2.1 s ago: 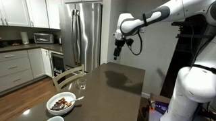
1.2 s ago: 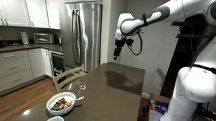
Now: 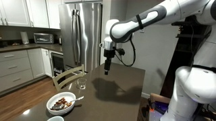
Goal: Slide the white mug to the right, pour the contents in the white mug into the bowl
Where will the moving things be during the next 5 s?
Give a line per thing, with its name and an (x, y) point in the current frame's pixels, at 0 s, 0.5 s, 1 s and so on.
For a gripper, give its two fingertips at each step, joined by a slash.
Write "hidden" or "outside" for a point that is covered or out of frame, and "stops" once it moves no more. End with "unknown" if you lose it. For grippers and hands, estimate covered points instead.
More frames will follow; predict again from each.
gripper: (108, 70)/(106, 74) (97, 83)/(94, 89) (83, 99)/(83, 109) (70, 112)/outside (53, 119)/outside outside (45, 120)/outside outside outside outside (47, 120)/outside

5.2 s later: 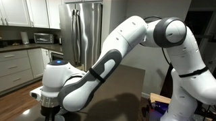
white mug: (57, 120) (60, 119) (62, 118) (66, 118) (74, 116) (81, 115) (87, 114) (93, 110) (97, 105) (98, 104) (99, 104)
gripper: (49, 120)/outside (51, 120)/outside (55, 117)/outside (60, 116)/outside (66, 116)/outside (72, 114)/outside (79, 111)/outside (86, 105)/(87, 113) (89, 97)/(89, 104) (92, 92)/(92, 98) (93, 91)/(92, 96)

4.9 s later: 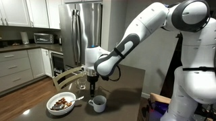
white mug: (99, 104) (99, 104) (99, 104) (99, 104) (100, 104) (101, 103) (102, 101) (102, 100) (103, 98) (105, 97) (105, 97)
gripper: (93, 91)/(93, 96) (89, 91)/(87, 100) (86, 99)/(85, 109) (90, 104)/(88, 114) (92, 107)/(90, 116) (94, 103)/(94, 113) (95, 100)/(95, 109) (97, 96)/(96, 105) (101, 94)/(99, 101) (104, 94)/(99, 100) (102, 91)/(96, 97)

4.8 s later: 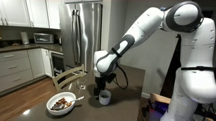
gripper: (103, 93)/(98, 99) (100, 87)/(95, 92) (101, 79)/(96, 86) (104, 80)/(98, 87) (105, 80)/(98, 85) (110, 82)/(101, 85) (110, 85)/(100, 87) (112, 88)/(102, 90) (111, 88)/(101, 88) (110, 88)/(100, 88) (111, 90)/(101, 89)

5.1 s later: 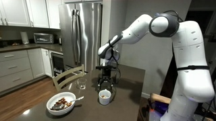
gripper: (111, 90)/(101, 90) (112, 89)/(102, 89) (112, 92)/(102, 91) (112, 96)/(101, 95) (111, 96)/(100, 95) (111, 97)/(100, 95) (110, 98)/(100, 96) (110, 96)/(100, 94) (107, 96)/(102, 95) (106, 96)/(103, 95) (109, 95)/(101, 93)

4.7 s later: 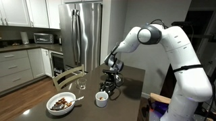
white mug: (102, 99) (102, 99) (101, 99) (100, 99) (100, 99) (100, 99) (100, 98) (99, 97) (98, 96) stops
gripper: (107, 96)/(102, 95) (109, 94)/(100, 93) (108, 95)/(100, 94) (105, 95)/(101, 95) (104, 95)/(102, 95) (104, 95)/(103, 94) (104, 94)/(102, 94) (103, 93)/(101, 92) (102, 91)/(100, 91) stops

